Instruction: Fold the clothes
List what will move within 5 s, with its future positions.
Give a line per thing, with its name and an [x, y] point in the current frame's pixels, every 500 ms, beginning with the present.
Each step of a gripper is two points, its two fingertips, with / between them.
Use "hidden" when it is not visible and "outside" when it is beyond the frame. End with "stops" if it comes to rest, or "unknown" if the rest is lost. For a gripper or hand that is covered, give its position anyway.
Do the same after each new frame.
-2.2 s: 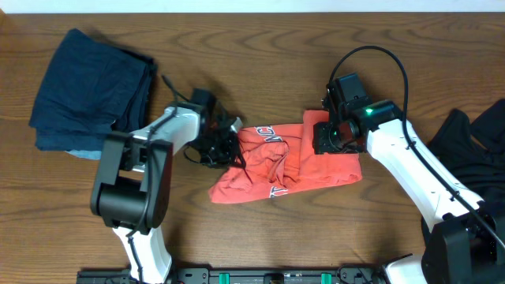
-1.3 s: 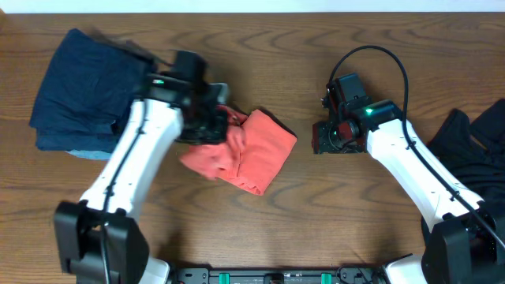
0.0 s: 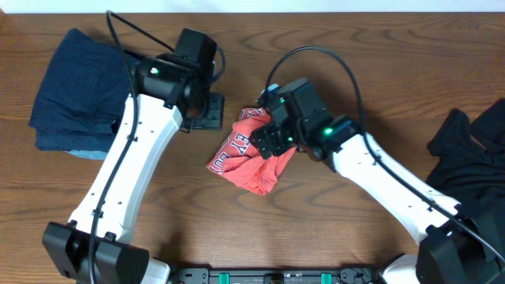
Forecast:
red printed t-shirt: [254, 152] [260, 150] [268, 148] [270, 148] [275, 149] [278, 151] [281, 153] [282, 153] stops
robot's left gripper: [195, 116]/[219, 117] [193, 119]/[216, 120] [221, 139]/[237, 140] [271, 165]/[272, 165] [288, 198]/[289, 198] [237, 149]/[239, 150] [236, 159]/[238, 159] [244, 161]/[246, 161] [241, 150]/[243, 150] [240, 150]/[250, 150] [257, 148]/[258, 148]
robot's right gripper: [251, 139]/[276, 123] [291, 129]/[295, 129] [296, 134]/[314, 133] [300, 124]/[319, 122] [298, 115]/[322, 112] [269, 126]/[287, 116] [323, 134]/[334, 136] [309, 129]/[322, 127] [293, 176]/[293, 176] [305, 148]/[312, 146] [289, 141]/[290, 141]

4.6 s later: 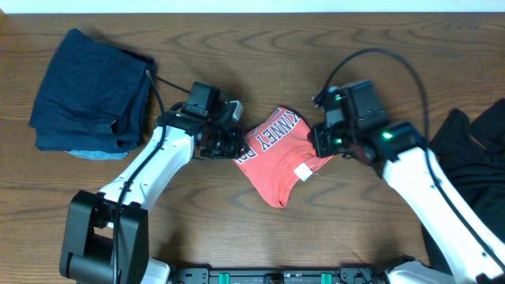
red printed t-shirt: [282, 155] [282, 158] [278, 157] [279, 157] [281, 157] [283, 158] [279, 159] [274, 161] [279, 161] [266, 156] [230, 130]
robot's left gripper: [245, 148]/[249, 148] [258, 156]/[258, 156] [242, 140]/[252, 138] [231, 152]/[256, 147] [233, 174]/[256, 160] [259, 169]/[271, 161] [258, 171]/[259, 170] [249, 173]/[265, 157] [261, 178]/[272, 164] [263, 175]/[265, 173] [228, 124]/[230, 122]
robot's right gripper: [309, 133]/[314, 132] [285, 155]/[285, 155] [280, 156]/[284, 156] [273, 132]/[275, 132] [273, 143]/[274, 143] [273, 143]/[274, 144] [283, 140]/[285, 140] [278, 154]/[278, 154] [278, 153]/[278, 153] [281, 155]/[282, 155] [316, 125]/[319, 126]

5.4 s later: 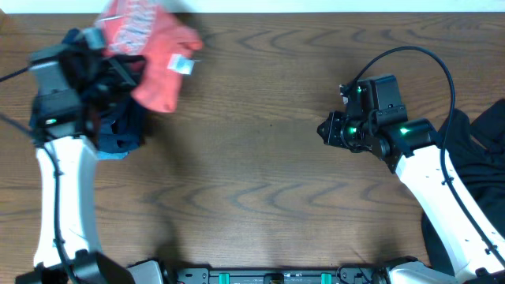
red printed t-shirt: [147, 49] [82, 79] [82, 82] [81, 84] [80, 87] stops
robot's left gripper: [136, 62]/[139, 61] [80, 99]/[88, 81] [50, 140]/[53, 108] [44, 80]/[45, 79] [85, 92]/[101, 82] [150, 105]/[183, 108] [157, 141]/[202, 154] stops
robot's right gripper: [319, 129]/[322, 130] [319, 130]/[323, 131] [319, 130]/[324, 131] [321, 129]/[325, 130] [323, 128]/[327, 129] [344, 124]/[351, 124] [339, 148]/[382, 137] [339, 154]/[383, 142] [338, 161]/[381, 147] [356, 137]/[402, 126] [339, 173]/[377, 159]

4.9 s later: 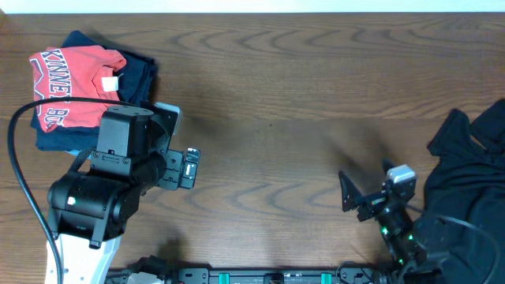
robot's left gripper: [154, 141]/[200, 152] [154, 141]/[200, 152] [154, 141]/[200, 152] [154, 141]/[200, 152] [138, 124]/[187, 132] [129, 151]/[177, 153] [132, 157]/[178, 158] [142, 160]/[185, 160] stops

